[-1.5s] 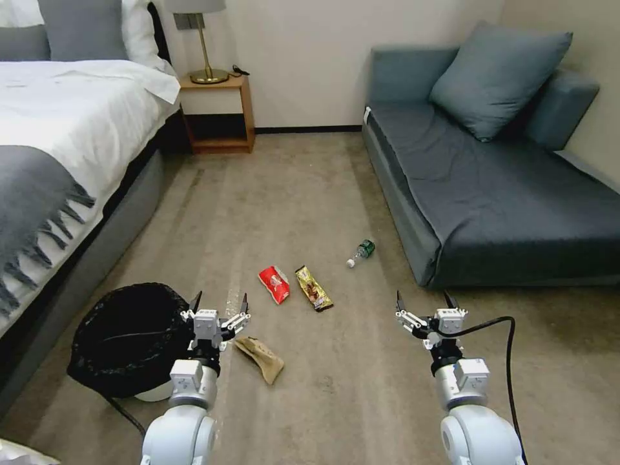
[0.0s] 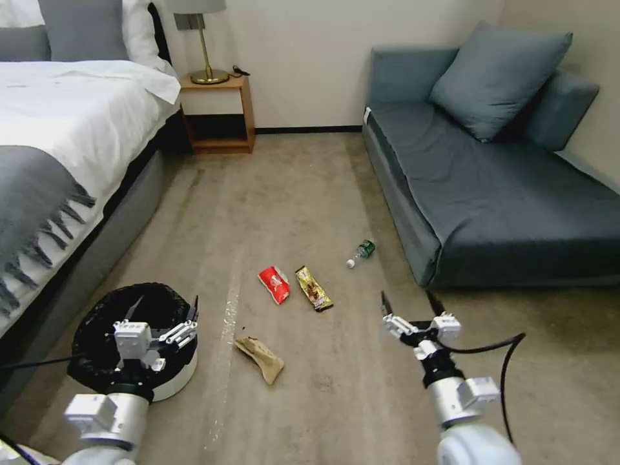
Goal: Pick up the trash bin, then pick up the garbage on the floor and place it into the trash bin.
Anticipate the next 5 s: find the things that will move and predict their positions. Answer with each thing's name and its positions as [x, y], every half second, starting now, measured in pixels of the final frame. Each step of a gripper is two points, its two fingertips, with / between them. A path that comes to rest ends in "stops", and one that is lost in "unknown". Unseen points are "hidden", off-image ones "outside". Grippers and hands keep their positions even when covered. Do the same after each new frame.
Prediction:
white trash bin with black liner: [133, 342] [133, 342] [133, 342] [134, 342] [136, 342] [138, 342] [137, 322] [107, 355] [98, 357] [98, 367] [98, 377]
brown paper bag: [261, 359] [261, 359] [261, 359] [261, 359] [261, 359] [261, 359] [261, 359] [261, 359] [257, 387] [255, 398] [254, 409]
gold snack wrapper: [314, 289] [314, 289] [314, 289] [314, 289] [314, 289] [314, 289] [314, 289] [314, 289] [315, 307] [314, 314] [314, 321]
red snack wrapper: [274, 285] [274, 285] [274, 285] [274, 285] [274, 285] [274, 285] [274, 285] [274, 285] [273, 303] [272, 310] [271, 317]
plastic bottle with green label: [361, 253] [361, 253] [361, 253] [361, 253] [361, 253] [361, 253] [361, 253] [361, 253] [365, 267] [366, 273] [366, 279]
robot's left gripper: [149, 300]/[199, 300] [87, 302]/[136, 304] [69, 310]/[114, 309] [62, 328]/[105, 323] [89, 337]/[110, 334] [103, 334]/[105, 333] [100, 305]/[101, 305] [65, 333]/[66, 333] [53, 339]/[55, 339] [53, 345]/[55, 345] [56, 363]/[58, 363]
robot's right gripper: [433, 291]/[388, 292] [450, 292]/[406, 293] [454, 294]/[409, 295] [455, 295]/[409, 295] [457, 298]/[410, 297] [455, 298]/[409, 298] [448, 304]/[401, 307] [417, 311]/[373, 319] [395, 318]/[355, 332] [334, 341]/[301, 369] [287, 380]/[263, 414]

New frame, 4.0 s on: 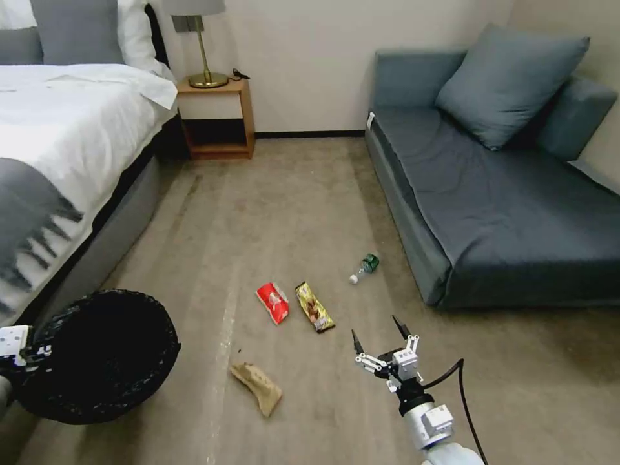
white trash bin with black liner: [98, 357] [98, 367] [98, 377] [99, 382] [102, 378] [105, 375] [114, 376] [125, 377] [125, 375] stops
brown paper bag: [257, 387] [255, 398] [254, 409] [252, 416] [251, 417] [253, 406] [270, 347] [148, 295] [135, 354] [151, 384] [152, 386]
gold snack wrapper: [315, 307] [314, 314] [314, 321] stops
red snack wrapper: [273, 303] [272, 310] [271, 317] stops
plastic bottle with green label: [365, 267] [366, 273] [366, 279] stops
robot's left gripper: [53, 339]/[55, 339] [53, 345]/[55, 345] [56, 363]/[58, 363] [55, 360]/[57, 360] [58, 355]/[60, 354] [64, 355]/[66, 355] [72, 356]/[74, 356] [83, 356]/[85, 356] stops
robot's right gripper: [395, 318]/[355, 332] [334, 341]/[301, 369] [287, 380]/[263, 414] [267, 392]/[244, 426] [249, 408]/[238, 425] [250, 398]/[250, 398] [272, 341]/[272, 341] [160, 297]/[160, 297] [119, 324]/[109, 331] [181, 297]/[148, 320] [347, 272]/[310, 292]

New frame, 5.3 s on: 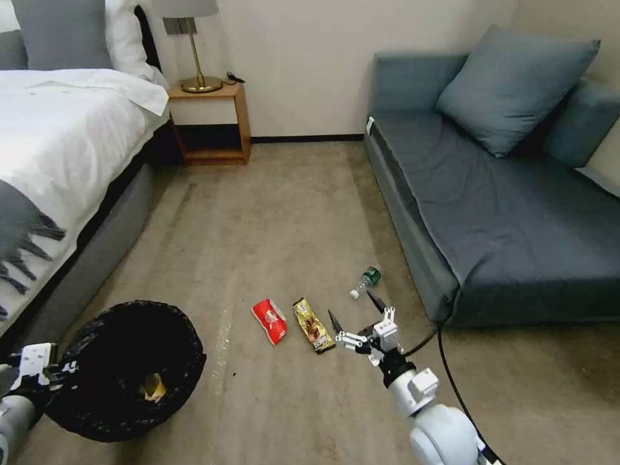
brown paper bag: [152, 387] [152, 387] [151, 387] [158, 375] [155, 378] [155, 378] [155, 378] [154, 379] stops
gold snack wrapper: [314, 325] [313, 362] [313, 399] [314, 412] [314, 412] [313, 412] [307, 383] [221, 328] [138, 320] [125, 349] [131, 354]
red snack wrapper: [270, 321] [265, 357] [261, 392] [260, 405] stops
plastic bottle with green label: [366, 282] [371, 310] [376, 337] [378, 347] stops
robot's left gripper: [81, 354]/[83, 354] [75, 356]/[77, 355] [79, 352]/[81, 351] [80, 355]/[81, 355] [75, 359]/[77, 358] [75, 358]/[76, 358] [76, 358]/[78, 358] [76, 360]/[77, 359] [73, 360]/[75, 360] [76, 359]/[77, 359] [70, 362]/[71, 361]
robot's right gripper: [368, 296]/[331, 314] [360, 306]/[323, 326] [351, 316]/[315, 339] [321, 373]/[293, 401] [322, 382]/[298, 409] [312, 394]/[301, 408] [309, 386]/[308, 386] [231, 303]/[230, 303] [122, 315]/[122, 315] [132, 313]/[112, 330] [224, 300]/[189, 329]

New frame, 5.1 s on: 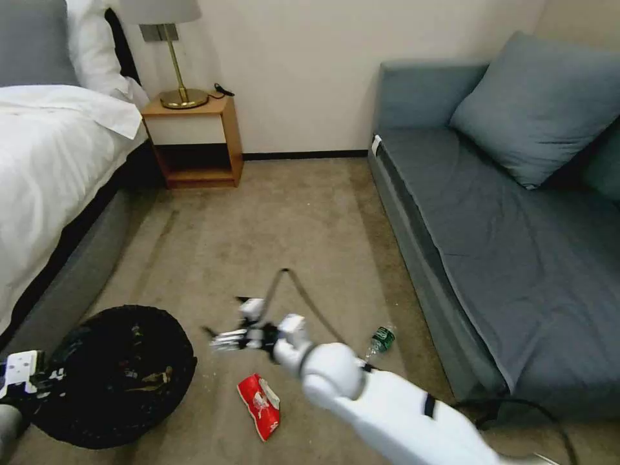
white trash bin with black liner: [113, 377] [111, 372] [110, 371] [110, 372] [113, 372] [113, 372] [120, 372] [120, 372] [123, 370] [128, 368] [139, 364]
brown paper bag: [149, 381] [148, 375] [147, 373] [148, 374] [151, 374] [152, 374] [159, 374] [158, 374] hidden [169, 370] [177, 369]
gold snack wrapper: [132, 354] [128, 348] [127, 346] [127, 347] [130, 347] [131, 347] [139, 347] hidden hidden [151, 342] [161, 340]
red snack wrapper: [260, 405] [260, 405] [260, 405] [262, 406] [265, 407] [284, 370] [210, 290] [101, 323] [122, 365] [131, 375] [141, 375]
robot's left gripper: [68, 361]/[70, 361] [65, 354]/[66, 354] [63, 353]/[65, 353] [66, 356]/[67, 355] [66, 355]/[67, 355] [66, 356]/[68, 356] [74, 356]/[76, 356] [75, 357]/[76, 356] [78, 354]/[80, 354] [78, 354]/[80, 353] [96, 349]/[97, 349]
robot's right gripper: [248, 300]/[215, 328] [285, 365]/[258, 395] [279, 379]/[254, 408] [275, 390]/[260, 408] [270, 400]/[268, 403] [289, 359]/[289, 359] [216, 289]/[216, 289] [112, 319]/[111, 319] [131, 317]/[104, 341] [183, 294]/[140, 330] [346, 288]/[313, 296]

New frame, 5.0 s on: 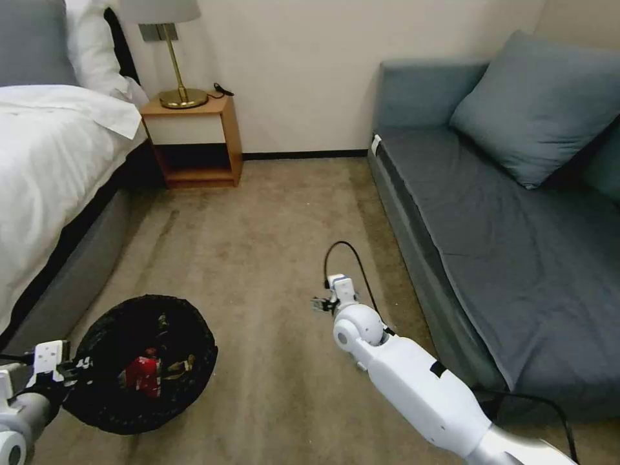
white trash bin with black liner: [139, 364] [140, 364] [141, 363] [137, 364] [142, 364] [146, 365] [145, 363] [144, 359] [130, 355] [134, 358] [128, 361]
brown paper bag: [177, 369] [178, 369] [178, 368] [175, 369] [179, 368] [183, 369] hidden [182, 358] [170, 356] [155, 357] [149, 357]
gold snack wrapper: [161, 340] [161, 340] [163, 339] [159, 340] [163, 339] [168, 340] hidden [168, 332] [151, 331] [146, 334] [141, 338]
plastic bottle with green label: [378, 347] [378, 347] [378, 347] [378, 345] [342, 321] [215, 283] [167, 310] [157, 356] [152, 377] [150, 376] [150, 363]
robot's left gripper: [96, 349]/[97, 349] [97, 350]/[98, 350] [99, 347]/[100, 347] [95, 347]/[96, 347] [99, 348]/[101, 347] [103, 349]/[104, 349] [102, 348]/[103, 347] [106, 344]/[107, 344] [83, 353]/[84, 352] [85, 367]/[86, 366] [72, 373]/[87, 363]
robot's right gripper: [346, 288]/[313, 296] [389, 317]/[356, 310] [402, 347]/[371, 335] [392, 347]/[374, 340] [355, 301]/[347, 299] [187, 269]/[176, 273] [146, 293]/[119, 308] [183, 285]/[133, 311] [364, 264]/[321, 276] [429, 308]/[380, 316] [431, 307]/[382, 314]

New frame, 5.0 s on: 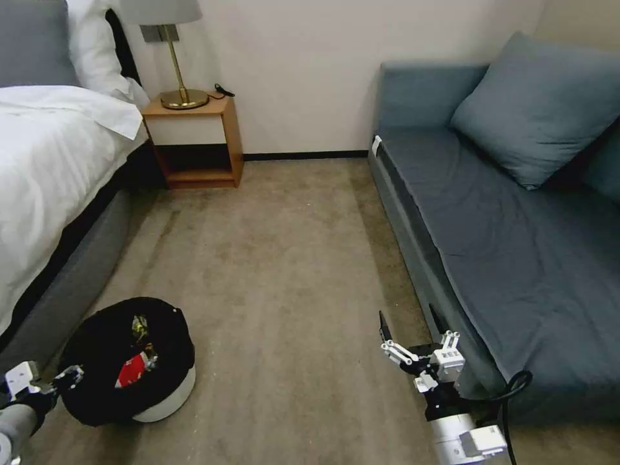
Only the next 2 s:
robot's left gripper: [72, 373]/[87, 363] [65, 340]/[112, 326] [112, 302]/[170, 303] [133, 320]/[189, 319] [133, 321]/[188, 319]

